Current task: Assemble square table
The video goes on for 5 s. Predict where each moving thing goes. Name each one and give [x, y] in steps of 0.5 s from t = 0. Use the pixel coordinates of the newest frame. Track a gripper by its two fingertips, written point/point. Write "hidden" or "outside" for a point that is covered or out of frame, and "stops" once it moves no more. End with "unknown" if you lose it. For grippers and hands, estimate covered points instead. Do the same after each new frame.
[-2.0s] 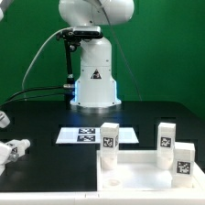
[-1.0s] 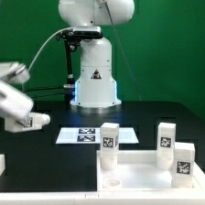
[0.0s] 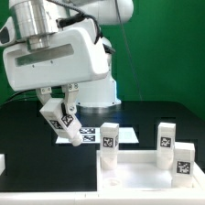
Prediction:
white table leg: [61, 120] [77, 128] [94, 135] [110, 142] [109, 150] [111, 155] [113, 159] [113, 161] stops
gripper: [55, 115]/[67, 114] [78, 123]/[92, 122] [93, 129]/[109, 129] [103, 134]/[120, 135] [104, 140]/[121, 141] [109, 147]/[126, 149] [108, 151]/[125, 153] [101, 151]/[132, 154] [95, 140]/[135, 143] [90, 137]/[127, 142] [100, 145]/[132, 153]

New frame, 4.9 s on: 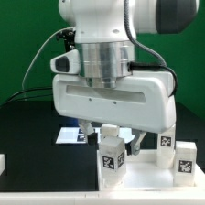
white table leg: [113, 161] [111, 161] [110, 160] [112, 161] [114, 161] [115, 161] [113, 160] [106, 160] [116, 159] [118, 159] [113, 160]
gripper: [96, 145]/[130, 153] [107, 147]/[120, 151] [112, 147]/[118, 154] [124, 150]/[119, 154] [124, 149]/[121, 155] [110, 151]/[126, 159] [106, 151]/[135, 156] [104, 150]/[111, 154] [122, 150]/[119, 154] [130, 154]/[123, 158] [128, 148]/[132, 157]

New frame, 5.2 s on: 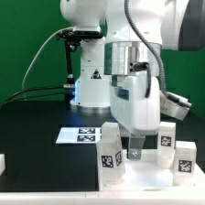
white table leg: [111, 160] [111, 160] [111, 160] [113, 160] [114, 161] [114, 162] [113, 163] [113, 163] [113, 163] [116, 163] [116, 163]
gripper: [125, 148]/[135, 157] [101, 145]/[127, 152] [91, 145]/[119, 151] [98, 147]/[108, 150] [103, 144]/[105, 149] [111, 146]/[106, 152] [113, 147]/[126, 156] [107, 147]/[131, 155] [93, 149]/[126, 154] [108, 150]/[139, 153] [115, 151]/[127, 154]

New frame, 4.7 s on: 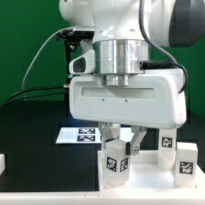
gripper: [113, 150]/[133, 153] [118, 151]/[124, 156] [119, 152]/[120, 157] [107, 145]/[130, 152] [95, 155]/[135, 157] [107, 161]/[131, 161] [109, 160]/[122, 164] [117, 158]/[118, 164] [105, 153]/[129, 160] [94, 156]/[131, 159] [106, 158]/[131, 158]

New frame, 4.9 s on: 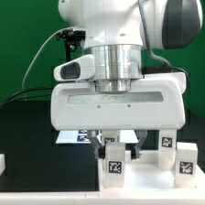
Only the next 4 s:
white table leg: [115, 165] [115, 165] [115, 165] [116, 165] [116, 165] [115, 165] [114, 165] [113, 164] [111, 162]
gripper: [102, 158]/[135, 158] [106, 157]/[122, 159] [112, 154]/[114, 161] [104, 152]/[123, 160] [97, 154]/[131, 158] [99, 159]/[138, 157] [109, 158]/[124, 160] [117, 157]/[120, 162] [122, 156]/[117, 162]

